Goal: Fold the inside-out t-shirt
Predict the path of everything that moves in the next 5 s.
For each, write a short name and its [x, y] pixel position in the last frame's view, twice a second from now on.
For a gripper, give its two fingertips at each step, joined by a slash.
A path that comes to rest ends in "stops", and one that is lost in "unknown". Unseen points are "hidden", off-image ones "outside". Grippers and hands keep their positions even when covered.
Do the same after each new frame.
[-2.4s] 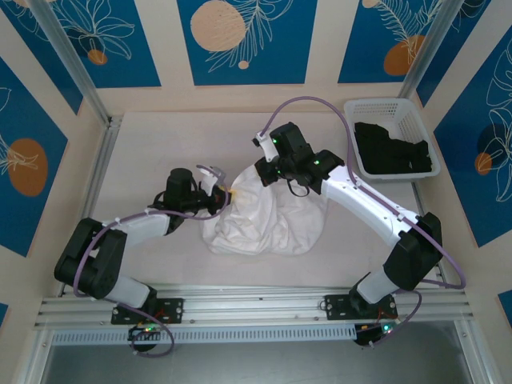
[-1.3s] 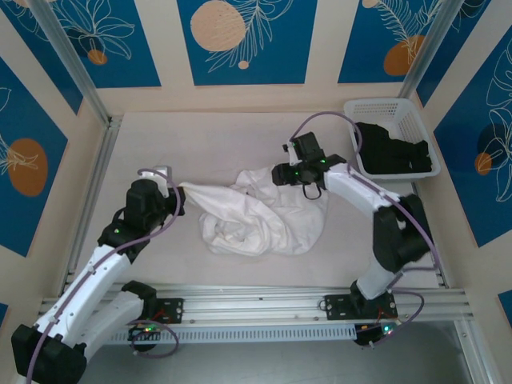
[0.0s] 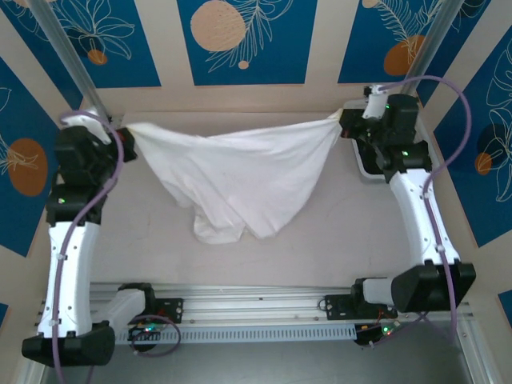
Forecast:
white t-shirt: [239, 174] [226, 181] [225, 202] [226, 205] stops
robot's left gripper: [127, 131]/[127, 131] [122, 129]/[122, 129] [128, 174]/[128, 174] [127, 175]/[127, 175] [134, 175]/[134, 175] stops
robot's right gripper: [341, 112]/[341, 112] [317, 143]/[317, 143] [293, 222]/[293, 222] [297, 241]/[298, 242] [288, 240]/[298, 239] [301, 232]/[301, 232] [299, 247]/[309, 248] [284, 246]/[297, 242] [292, 239]/[293, 239] [284, 213]/[284, 213] [288, 198]/[293, 201]

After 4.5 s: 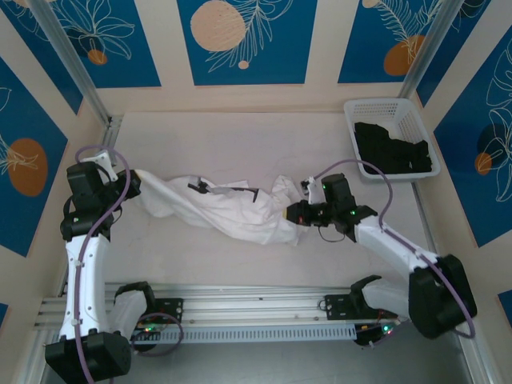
white t-shirt: [227, 206] [227, 206] [227, 206] [227, 206] [227, 206] [227, 206] [227, 206] [227, 205] [224, 196] [211, 170] [204, 166]
robot's left gripper: [135, 175]/[135, 175] [135, 175]/[135, 175] [135, 175]/[135, 175] [135, 175]/[135, 175] [135, 175]/[135, 175] [135, 175]/[135, 175] [135, 175]/[135, 175] [135, 175]/[135, 175] [137, 172]/[137, 172] [44, 127]/[44, 127] [104, 94]/[104, 94]
robot's right gripper: [284, 213]/[285, 213] [287, 198]/[293, 200] [294, 212]/[304, 214] [302, 213]/[303, 213] [299, 209]/[305, 210] [299, 208]/[308, 210] [298, 210]/[305, 212] [298, 208]/[299, 208] [301, 192]/[301, 192] [375, 142]/[375, 142] [334, 99]/[335, 99]

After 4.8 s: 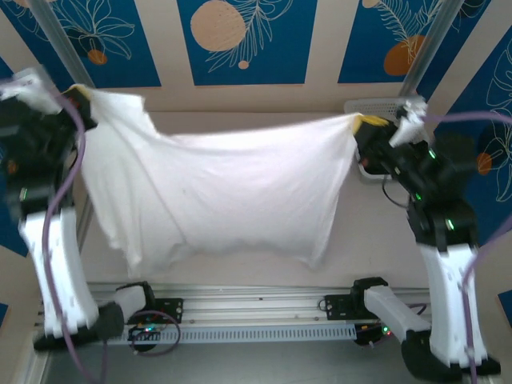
white t-shirt: [210, 185] [196, 139] [194, 141] [216, 177] [229, 183] [222, 184] [215, 185] stops
robot's left gripper: [77, 90]/[77, 90] [74, 58]/[74, 58] outside [87, 42]/[87, 42] [157, 100]/[167, 98] [184, 140]/[199, 133] [275, 216]/[284, 233] [291, 226]/[291, 226] [283, 214]/[283, 214] stops
robot's right gripper: [359, 117]/[359, 117] [344, 83]/[344, 83] [418, 109]/[419, 108] [364, 71]/[364, 70] [304, 115]/[313, 115] [301, 170]/[315, 171] [307, 223]/[309, 224] [304, 201]/[308, 203] [300, 207]/[314, 209] [296, 211]/[305, 211] [308, 203]/[312, 203]

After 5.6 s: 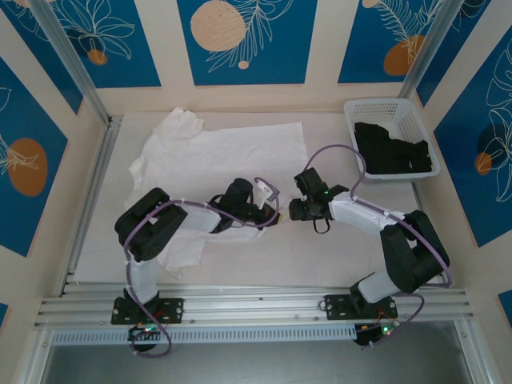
robot's left gripper: [282, 216]/[282, 216] [281, 216]/[282, 216] [281, 217]/[281, 217] [281, 217]/[281, 217] [279, 219]/[279, 219] [278, 220]/[278, 220] [273, 221]/[273, 221] stops
robot's right gripper: [296, 212]/[309, 210] [298, 209]/[305, 208] [306, 203]/[315, 203] [298, 208]/[307, 208] [313, 202]/[318, 202] [289, 216]/[301, 214] [304, 206]/[307, 206] [300, 203]/[306, 202] [291, 211]/[303, 208] [295, 208]/[295, 207] [301, 211]/[301, 211]

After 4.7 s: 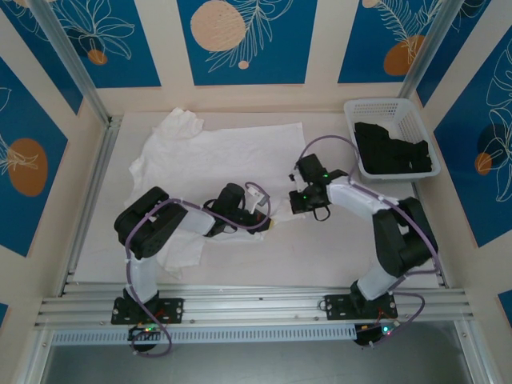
robot's left gripper: [273, 222]/[273, 222] [274, 222]/[274, 222] [275, 222]/[275, 222] [275, 222]/[275, 223] [276, 222]/[276, 222] [276, 222]/[276, 222] [276, 222]/[276, 222] [263, 216]/[270, 219] [189, 238]/[203, 235] [221, 235]/[233, 233] [220, 225]/[234, 226]
robot's right gripper: [296, 206]/[296, 206] [301, 210]/[302, 210] [302, 207]/[308, 209] [298, 210]/[307, 212] [296, 214]/[306, 214] [302, 211]/[305, 211] [302, 210]/[303, 210] [307, 198]/[308, 198] [305, 192]/[305, 192] [308, 189]/[308, 189] [311, 190]/[312, 190]

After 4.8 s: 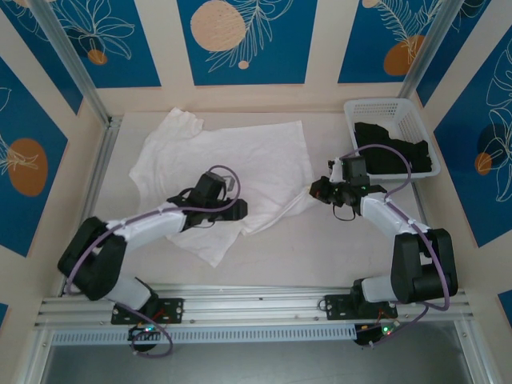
white t-shirt: [218, 182] [218, 181] [218, 181] [219, 173] [218, 177] [221, 191] [231, 171] [226, 182] [230, 198] [223, 191] [220, 188]
robot's left gripper: [233, 210]/[246, 210] [207, 259]/[222, 263] [215, 259]/[217, 260] [188, 196]/[188, 196] [64, 130]/[64, 130] [114, 64]/[114, 64] [130, 77]/[130, 77] [28, 98]/[28, 98] [122, 54]/[122, 54] [169, 101]/[181, 101] [176, 164]/[190, 157]
robot's right gripper: [311, 190]/[311, 190] [311, 190]/[312, 190] [313, 193]/[313, 193] [318, 168]/[319, 168] [383, 137]/[383, 137] [356, 100]/[357, 100] [344, 98]/[345, 98] [407, 113]/[408, 113] [372, 88]/[373, 87] [309, 120]/[316, 121] [314, 172]/[324, 174]

